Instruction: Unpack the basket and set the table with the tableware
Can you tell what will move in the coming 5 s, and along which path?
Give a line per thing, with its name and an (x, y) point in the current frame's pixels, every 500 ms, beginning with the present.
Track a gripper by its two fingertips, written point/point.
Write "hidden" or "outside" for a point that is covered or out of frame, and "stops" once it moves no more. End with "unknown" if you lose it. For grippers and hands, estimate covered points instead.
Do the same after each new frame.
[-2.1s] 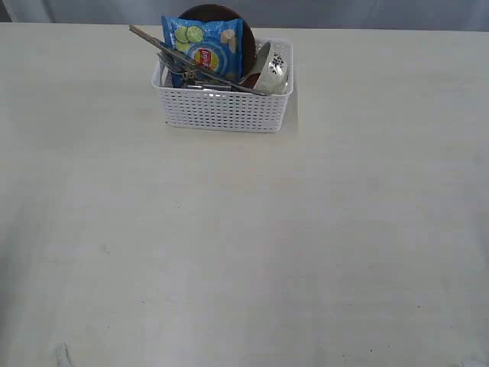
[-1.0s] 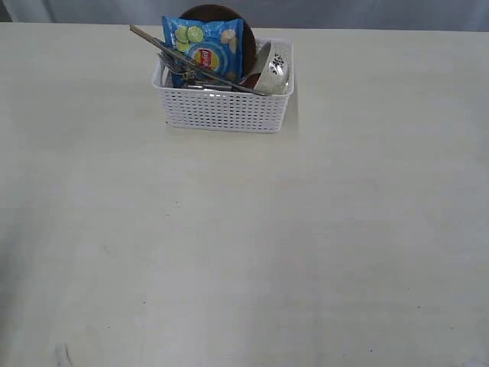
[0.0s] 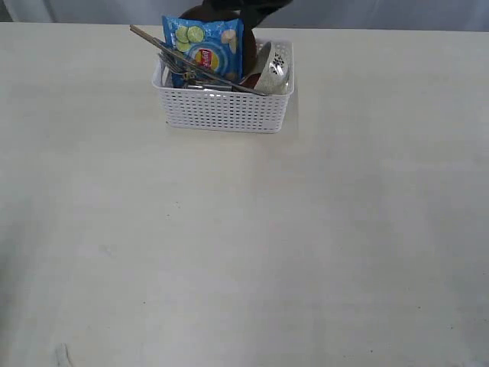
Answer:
metal fork: (212, 77) (212, 77) (212, 77) (212, 77) (212, 65) (212, 45) (160, 119) (135, 163) (134, 181) stops
robot's right gripper: (245, 26)/(245, 26) (204, 65)/(208, 63) (189, 68)/(208, 55) (195, 88)/(207, 79) (199, 66)/(201, 64) (189, 49)/(191, 48) (118, 122)/(121, 121) (151, 157)/(154, 157) (137, 176)/(140, 176) (135, 173)/(138, 173) (130, 172)/(141, 173)

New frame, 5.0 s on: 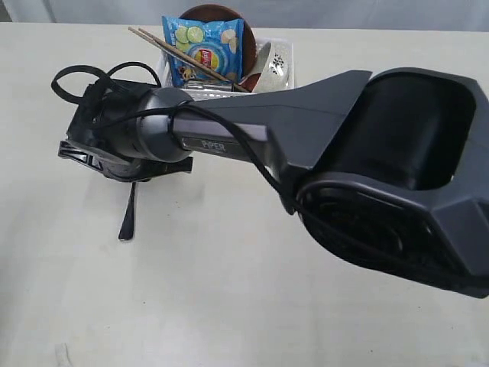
metal fork: (133, 183) (131, 185) (127, 187) (120, 188) (126, 187) stops
robot's right gripper: (130, 172)/(141, 173) (120, 172)/(142, 175) (110, 183)/(133, 186) (104, 194)/(127, 197) (115, 149)/(140, 147) (127, 73)/(153, 68) (206, 59)/(226, 51) (182, 48)/(212, 27) (175, 64)/(201, 42) (169, 80)/(193, 57) (172, 80)/(191, 62)

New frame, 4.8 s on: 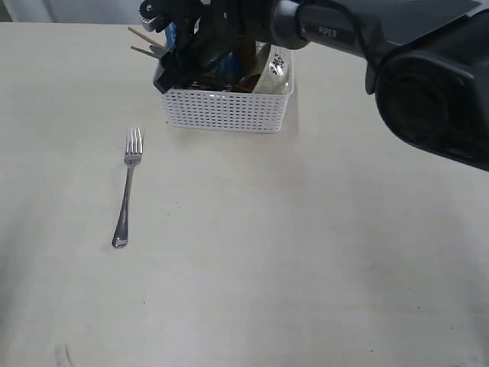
dark wooden chopstick: (191, 70) (196, 59) (200, 48) (203, 30) (236, 27) (353, 60) (384, 127) (387, 186) stops
patterned ceramic bowl: (268, 71) (267, 76) (267, 81) stops
steel cup: (208, 90) (205, 92) (202, 94) (197, 95) stops
brown wooden spoon: (246, 83) (243, 88) (240, 92) stops
robot's right gripper: (170, 81)/(192, 59) (178, 76)/(188, 64) (184, 48)/(186, 46) (180, 21)/(182, 19) outside (326, 3)/(329, 2) (379, 127)/(382, 127) (365, 154)/(387, 155) (253, 70)/(272, 63) (208, 82)/(227, 70) (225, 32)/(225, 32)

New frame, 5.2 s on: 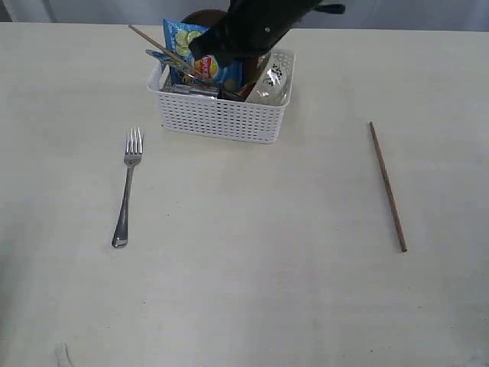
light wooden chopstick: (184, 63) (184, 63) (184, 63) (196, 66) (225, 75) (233, 84) (235, 86) (235, 86) (234, 86) stops
metal table knife: (196, 76) (196, 76) (196, 76) (207, 78) (234, 88) (242, 98) (244, 101) (244, 101) (243, 100) (242, 99) (239, 99)
blue chip bag: (204, 59) (204, 59) (204, 59) (216, 63) (246, 72) (255, 81) stops
round brown plate: (217, 50) (217, 50) (217, 50) (231, 53) (265, 66) (275, 79) stops
white plastic basket: (222, 95) (221, 96) (221, 96) (232, 99) (260, 109) (271, 120) (273, 123) (273, 123) (272, 122) stops
patterned ceramic bowl: (266, 83) (266, 85) (266, 85) (275, 90) (302, 104) (315, 114) (316, 119) (316, 119) (315, 119) (312, 120) (309, 122)
steel cup: (196, 95) (196, 95) (196, 95) (206, 96) (230, 105) (240, 118) (242, 120) (242, 120) (242, 119) (240, 118) (237, 118)
robot's right gripper: (220, 61)/(220, 61) (203, 100)/(218, 87) (209, 102)/(213, 98) (217, 115)/(220, 112) (249, 133)/(250, 131) (261, 138)/(262, 136) (257, 147)/(268, 126) (219, 89)/(240, 72) (216, 102)/(237, 86) (222, 72)/(230, 66) (223, 23)/(223, 23)

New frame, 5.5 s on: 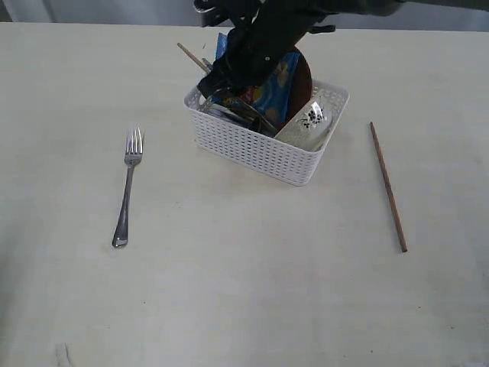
light wooden chopstick: (228, 89) (232, 79) (235, 69) (238, 59) (282, 33) (326, 7) (382, 55) (368, 141) (365, 167) stops
metal table knife: (237, 98) (240, 90) (242, 82) (245, 73) (280, 42) (315, 10) (365, 62) (360, 151) (358, 179) stops
robot's right gripper: (216, 98)/(235, 86) (225, 99)/(240, 91) (232, 97)/(236, 94) (231, 57)/(234, 55) (231, 29)/(234, 27) outside (393, 68)/(397, 70) (354, 137)/(358, 138) (352, 152)/(370, 156) (346, 84)/(368, 91) (285, 40)/(310, 35)

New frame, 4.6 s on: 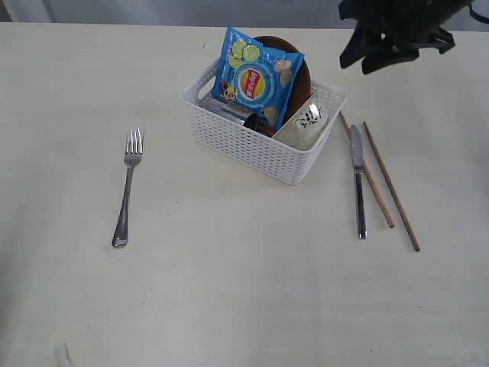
blue chip bag: (254, 80) (254, 80) (253, 80) (248, 77) (297, 62) (360, 45) (377, 49) (383, 59) (386, 63) stops
round brown plate: (271, 81) (271, 81) (268, 84) (263, 83) (308, 73) (365, 61) (380, 67) (385, 76) (387, 80) stops
robot's right gripper: (339, 64)/(361, 71) (276, 40)/(303, 32) (267, 69)/(291, 60) (272, 69)/(281, 65) outside (402, 27)/(407, 34) (402, 62)/(406, 69) (404, 73)/(419, 89) (431, 57)/(449, 70) outside (302, 53)/(331, 55)

